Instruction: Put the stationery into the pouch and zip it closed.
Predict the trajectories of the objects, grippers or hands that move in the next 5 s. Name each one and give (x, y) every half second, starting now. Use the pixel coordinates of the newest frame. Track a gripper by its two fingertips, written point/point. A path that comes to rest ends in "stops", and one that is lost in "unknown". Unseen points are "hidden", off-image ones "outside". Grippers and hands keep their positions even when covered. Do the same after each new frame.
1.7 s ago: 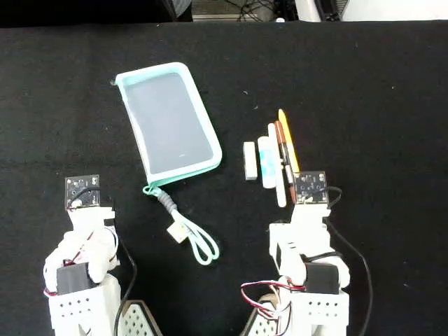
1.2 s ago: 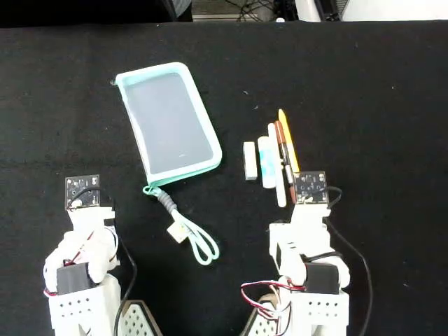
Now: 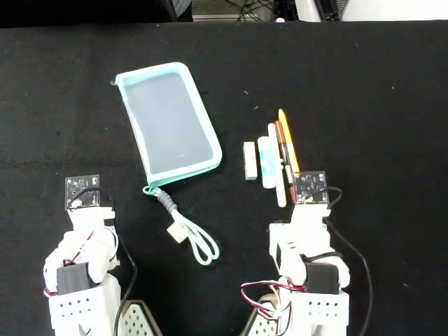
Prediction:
mint green mesh zipper pouch: (169, 123) (169, 123) (169, 123) (169, 123) (169, 123) (169, 123) (169, 123) (168, 125) (180, 131) (192, 136) (194, 141)
left gripper: (85, 217)/(95, 216) (94, 216)/(103, 216) (101, 216)/(110, 216) (82, 220)/(92, 218) (64, 223)/(73, 220) (60, 223)/(70, 220) (60, 223)/(70, 220) (60, 223)/(70, 220) (61, 203)/(77, 199) (61, 182)/(84, 179) (77, 168)/(103, 165)
right gripper: (300, 212)/(309, 212) (300, 212)/(309, 212) (297, 212)/(307, 211) (260, 210)/(273, 204) (226, 194)/(242, 185) (196, 190)/(213, 178) (161, 198)/(179, 184) (158, 201)/(169, 193) (177, 190)/(187, 182) (196, 178)/(205, 170) (198, 168)/(206, 160)

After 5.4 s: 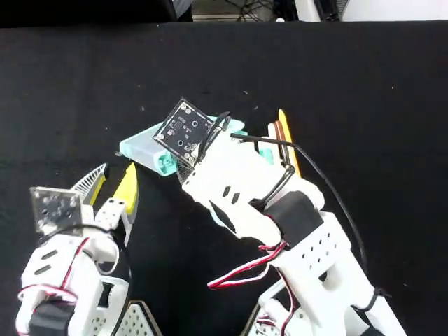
mint green mesh zipper pouch: (186, 144) (186, 144) (186, 144) (185, 141) (181, 135) (179, 124) (179, 129) (181, 131) (182, 114) (178, 134) (177, 141)
left gripper: (107, 164)/(134, 162) (119, 158)/(150, 165) (122, 155)/(158, 163) (129, 154)/(168, 163) (138, 153)/(179, 164) (133, 147)/(170, 153) (137, 150)/(172, 157) (139, 147)/(181, 158) (130, 145)/(154, 144) (126, 151)/(159, 161) (131, 161)/(166, 173)
right gripper: (178, 161)/(186, 153) (178, 161)/(186, 153) (179, 163)/(188, 155) (181, 165)/(189, 157) (182, 165)/(190, 157) (182, 165)/(190, 157) (182, 165)/(190, 158) (183, 165)/(192, 157) (181, 165)/(189, 157) (186, 182)/(194, 174) (188, 189)/(196, 181)

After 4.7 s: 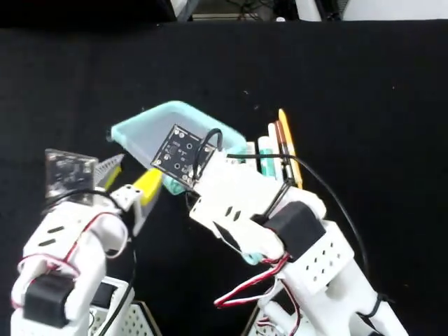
mint green mesh zipper pouch: (176, 142) (177, 141) (183, 145) (173, 150) (161, 146) (158, 144) (158, 143) (158, 144) (158, 146) (158, 148) (157, 150)
left gripper: (125, 154)/(161, 168) (135, 166)/(170, 176) (124, 164)/(162, 168) (104, 155)/(146, 155) (99, 147)/(142, 147) (101, 146)/(144, 146) (105, 146)/(147, 147) (102, 142)/(129, 143) (97, 137)/(106, 136) (96, 136)/(101, 135) (96, 136)/(101, 136)
right gripper: (188, 189)/(196, 181) (188, 189)/(197, 181) (185, 174)/(194, 166) (174, 167)/(182, 159) (163, 149)/(170, 141) (160, 145)/(168, 136) (160, 144)/(167, 136) (182, 142)/(189, 134) (210, 139)/(217, 131) (217, 146)/(225, 135) (218, 156)/(228, 142)

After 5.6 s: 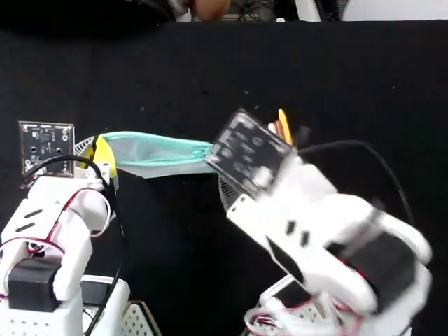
mint green mesh zipper pouch: (157, 153) (152, 154) (145, 154) stops
white eraser with blue sleeve: hidden (250, 161) (250, 161) (250, 161) (250, 162) (250, 164) (261, 148) (276, 129) (270, 167) hidden hidden
left gripper: (96, 136)/(101, 136) (84, 135)/(89, 134) (71, 136)/(75, 136) stops
right gripper: (219, 168)/(231, 150) (254, 158)/(280, 144) (259, 156)/(284, 148) (245, 159)/(267, 152) (242, 160)/(259, 154) (243, 160)/(256, 156) (253, 141)/(267, 137) (262, 118)/(279, 114) (265, 163)/(283, 158) (316, 187)/(331, 187) (329, 200)/(343, 202)

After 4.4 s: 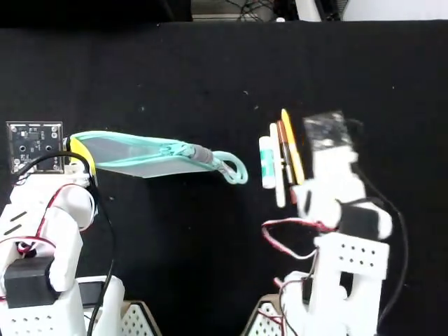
mint green mesh zipper pouch: (143, 155) (143, 155) (143, 155) (143, 155) (143, 155) (143, 155) (142, 155) (165, 163) (168, 160) stops
white eraser with blue sleeve: hidden hidden (333, 211) (331, 212) (328, 215) (328, 213) (321, 170) (258, 141) (192, 144) (161, 139) (173, 148)
left gripper: (67, 137)/(72, 136) (67, 137)/(72, 136) (67, 137)/(72, 136) (67, 137)/(72, 136) (67, 137)/(72, 136) (67, 137)/(72, 137) (65, 139)/(70, 138) (109, 137)/(113, 138) (115, 134)/(120, 134) stops
right gripper: (312, 184)/(328, 184) (330, 199)/(344, 201) (326, 205)/(341, 207) (323, 209)/(340, 211) (321, 214)/(339, 216) (321, 212)/(335, 212) (310, 165)/(327, 164) (239, 134)/(266, 123) (174, 139)/(193, 126) (146, 139)/(163, 123) (161, 148)/(181, 128)

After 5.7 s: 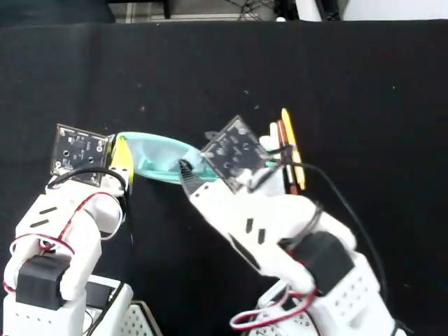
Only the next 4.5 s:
white eraser with blue sleeve: (189, 161) (179, 166) (169, 170) stops
white and green glue stick: (267, 162) (267, 162) (267, 162) (267, 162) (267, 162) (267, 162) (266, 162) (265, 162) (314, 188) (344, 213)
right gripper: (181, 160)/(207, 134) (241, 143)/(277, 128) (302, 126)/(346, 123) (302, 161)/(332, 160) (286, 152)/(310, 149) (262, 148)/(281, 145) (256, 146)/(272, 143) (255, 144)/(269, 141) (307, 167)/(322, 168) (341, 192)/(355, 196)

